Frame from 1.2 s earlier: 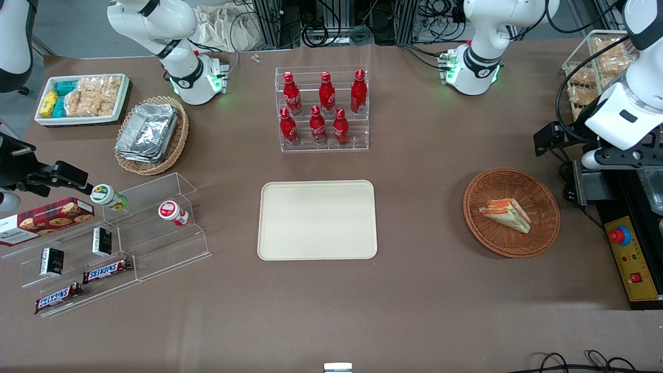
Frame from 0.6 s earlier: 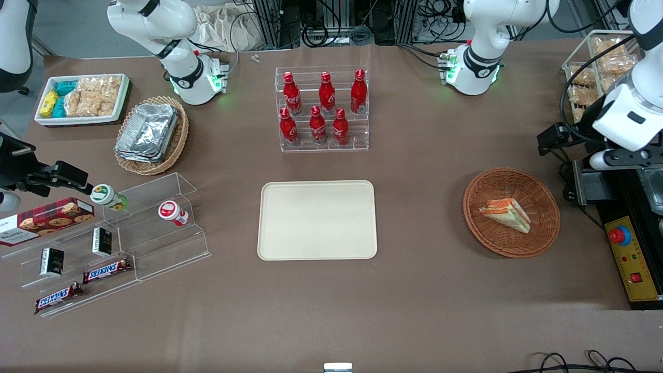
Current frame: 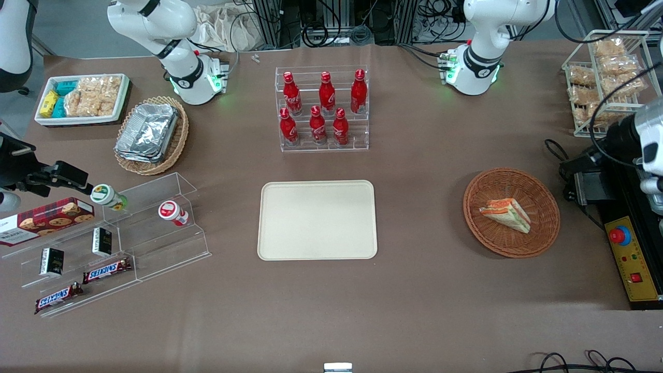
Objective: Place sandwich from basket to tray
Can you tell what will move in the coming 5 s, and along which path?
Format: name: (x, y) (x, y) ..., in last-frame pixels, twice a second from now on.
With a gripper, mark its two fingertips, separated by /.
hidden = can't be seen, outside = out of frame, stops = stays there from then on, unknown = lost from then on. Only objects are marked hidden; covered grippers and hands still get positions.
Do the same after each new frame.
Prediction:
triangular sandwich: (508, 213) (508, 213) (508, 213) (508, 212) (515, 201) (509, 190) (445, 180) (402, 182) (378, 196) (361, 207) (359, 209)
right gripper: (634, 189)/(655, 180) (593, 216)/(603, 201) (537, 221)/(546, 205) (508, 220)/(516, 207) (515, 208)/(523, 196) (509, 197)/(517, 186) (440, 184)/(454, 180) (395, 186)/(411, 186) (372, 202)/(386, 202) (355, 214)/(369, 214) (360, 213)/(377, 213)

